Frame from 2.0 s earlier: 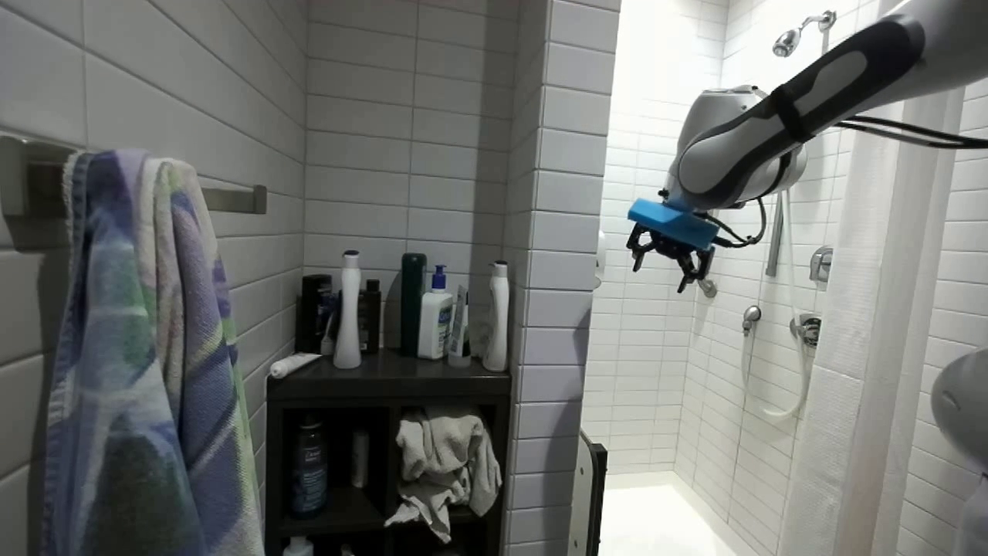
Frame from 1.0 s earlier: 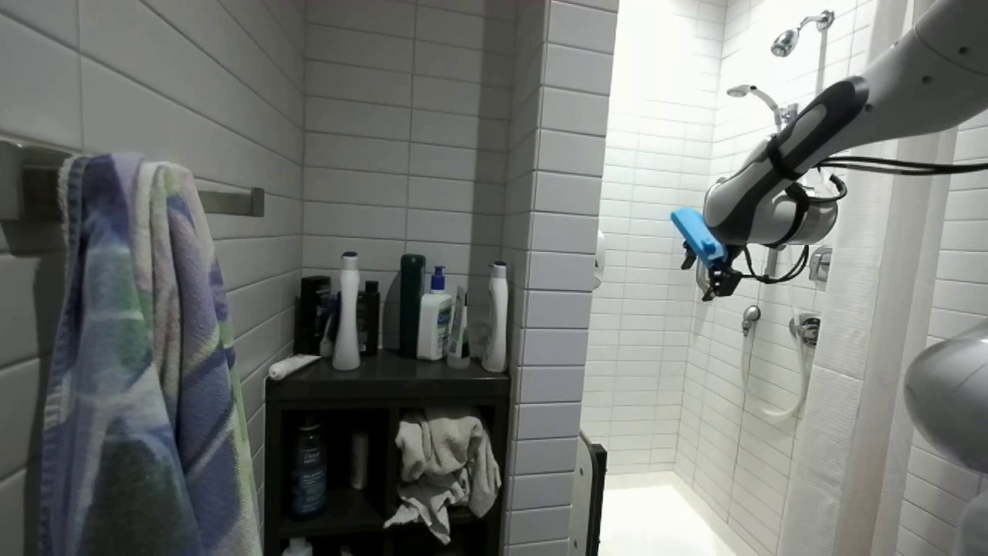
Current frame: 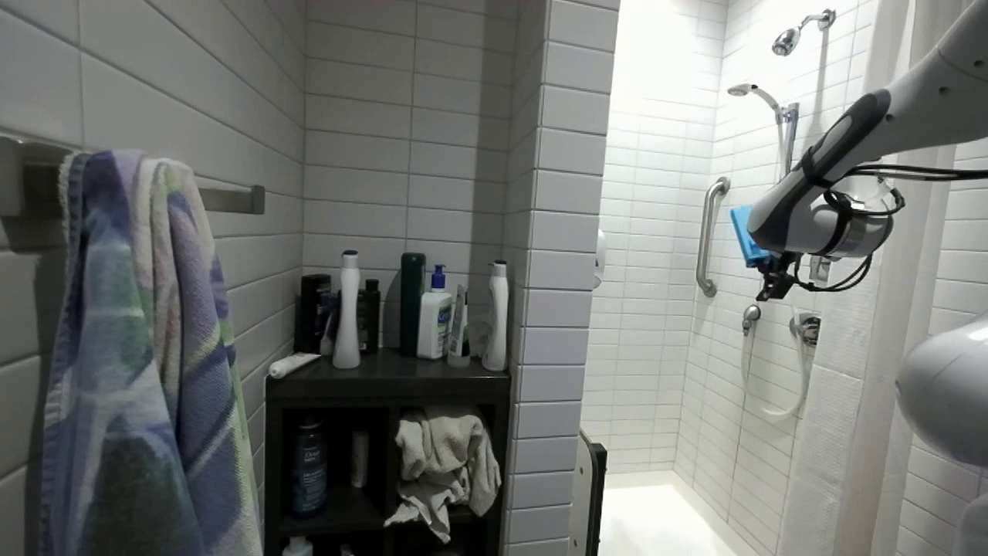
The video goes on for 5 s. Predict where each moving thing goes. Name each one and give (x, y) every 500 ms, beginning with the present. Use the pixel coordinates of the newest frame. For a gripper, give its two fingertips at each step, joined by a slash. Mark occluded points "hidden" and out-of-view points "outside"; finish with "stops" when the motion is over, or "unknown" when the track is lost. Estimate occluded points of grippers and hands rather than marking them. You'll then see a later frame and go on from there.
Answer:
gripper: (761, 302)/(751, 271) (799, 303)/(798, 273) (822, 308)/(833, 283) (834, 315)/(852, 294) (820, 319)/(838, 300) (850, 338)/(870, 319) (891, 350)/(916, 332) (873, 344)/(907, 330) (855, 342)/(891, 329) (849, 348)/(886, 336) (818, 338)/(855, 329)

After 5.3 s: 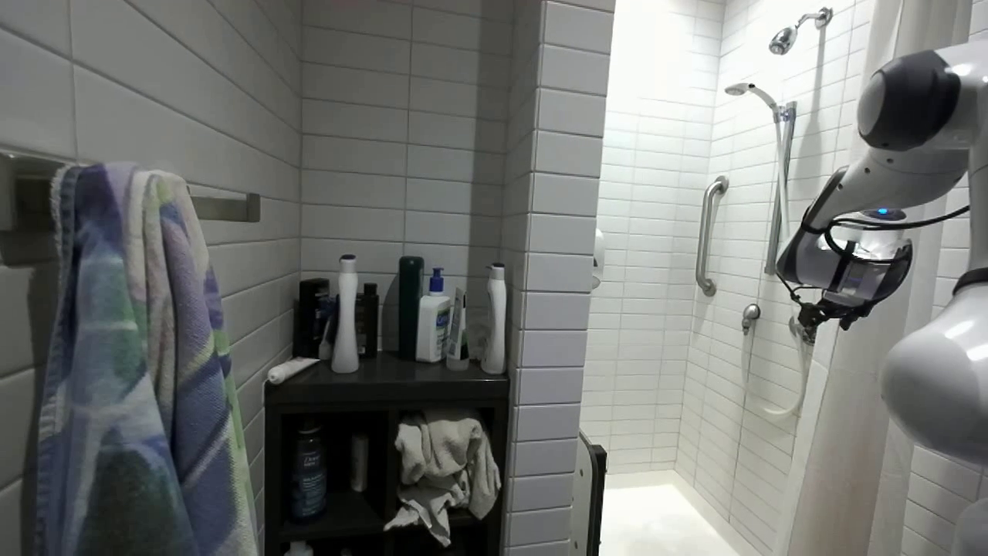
white shower curtain: (877, 275) (875, 278) (871, 281) (845, 296) (813, 308) (783, 306) (761, 284) (757, 277) (755, 273) (753, 269) (763, 266)
gripper: (811, 335)/(845, 328) (817, 331)/(828, 329) (810, 324)/(810, 324) (752, 304)/(752, 303) (709, 285)/(709, 284) (669, 273)/(669, 272) (632, 272)/(632, 271) (617, 273)/(616, 273) (604, 273)/(603, 273) (626, 275)/(625, 274) (653, 279)/(652, 279)

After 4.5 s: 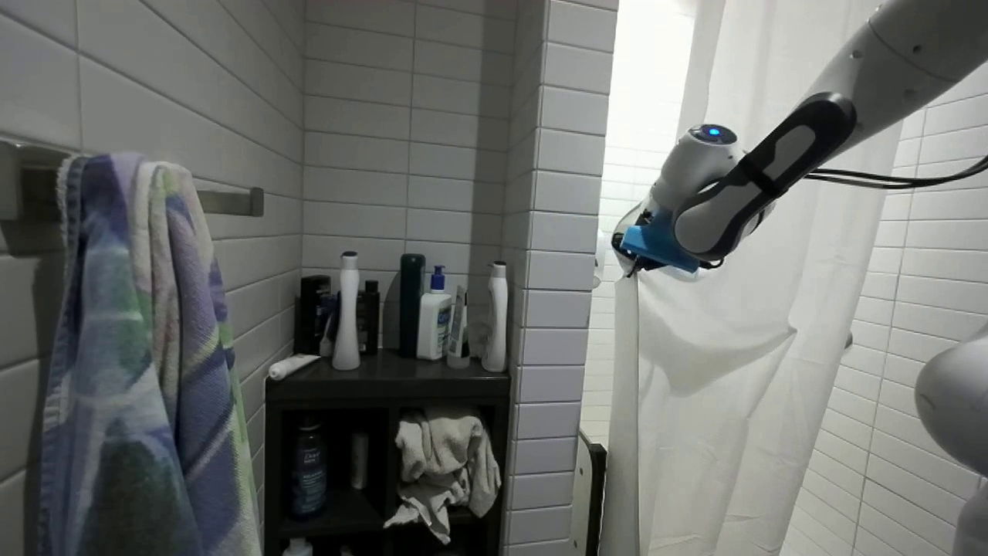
gripper: (628, 275)/(627, 275) (654, 279)/(653, 278) (655, 274)/(654, 274) (640, 283)/(639, 283) (626, 288)/(625, 288) (630, 288)/(623, 289) (633, 288)/(621, 289) (640, 287)/(618, 289) stops

